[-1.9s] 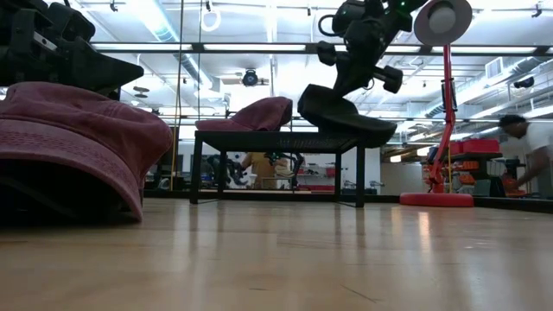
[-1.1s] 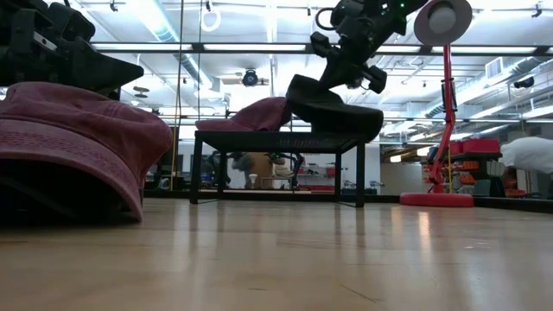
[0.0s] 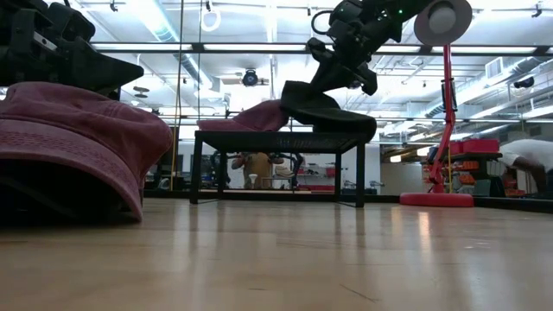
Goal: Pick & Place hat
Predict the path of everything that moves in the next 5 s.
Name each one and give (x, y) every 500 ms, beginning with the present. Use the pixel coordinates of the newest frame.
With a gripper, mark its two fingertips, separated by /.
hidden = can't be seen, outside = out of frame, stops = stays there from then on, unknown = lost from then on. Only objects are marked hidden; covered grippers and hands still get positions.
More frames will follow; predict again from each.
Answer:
dark green cap: (323, 111) (325, 119) (325, 119) (325, 119) (325, 119) (325, 119) (324, 119) (320, 120) (314, 121) stops
robot's right gripper: (311, 92)/(308, 90) (315, 90)/(307, 85) (326, 62)/(322, 64) (356, 66)/(356, 66) (369, 110)/(369, 110) (380, 126)/(380, 126) (378, 128)/(378, 128) (374, 124)/(374, 124) (368, 122)/(368, 122) (374, 120)/(374, 120) (379, 102)/(379, 102)

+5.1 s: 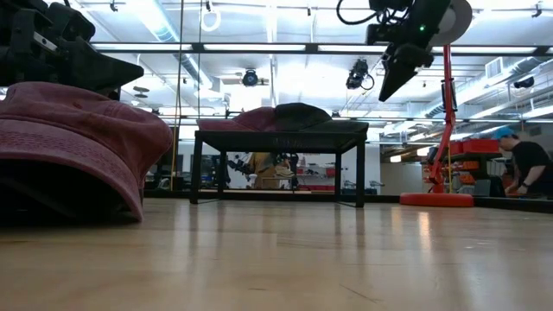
robot's right gripper: (380, 101)/(380, 100) (378, 88)/(378, 88) (374, 87)/(373, 87) (366, 88)/(365, 89) (394, 53)/(386, 58) (434, 18)/(415, 29) outside/(482, 18) outside/(537, 31) outside outside outside

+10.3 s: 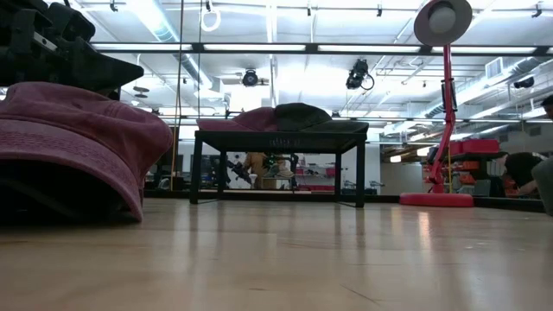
dark green cap: (548, 183) (548, 183) (548, 183) (548, 183) (548, 183) (548, 176) (548, 170) (549, 120) (521, 55) (405, 3) (365, 7)

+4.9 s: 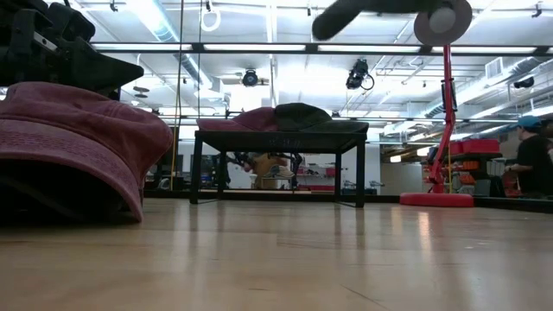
dark green cap: (372, 5) (339, 14) (335, 15) (332, 16) (324, 17) (319, 15) (321, 14) (319, 12) (319, 12) (307, 16) (289, 13)

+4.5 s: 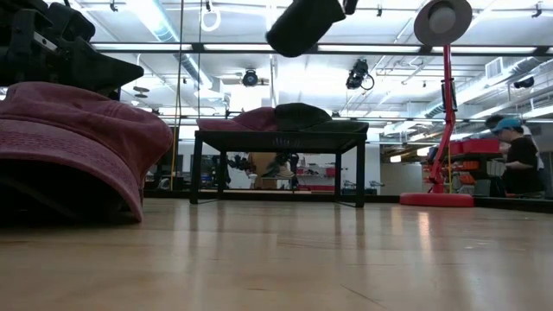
dark green cap: (307, 16) (289, 13) (294, 18) (298, 18) (310, 19) (325, 22) (336, 24) (332, 22) (328, 21) (313, 49) (285, 56)
robot's left gripper: (141, 71)/(140, 69) (141, 71)/(140, 69) (141, 70)/(140, 69) (142, 71)/(140, 70) (143, 71)/(142, 70) (143, 71)/(142, 70) (142, 60)/(141, 57) (143, 51)/(142, 48) (139, 47)/(138, 44) stops
robot's right gripper: outside outside outside outside outside outside outside outside outside outside (286, 8)/(289, 12)

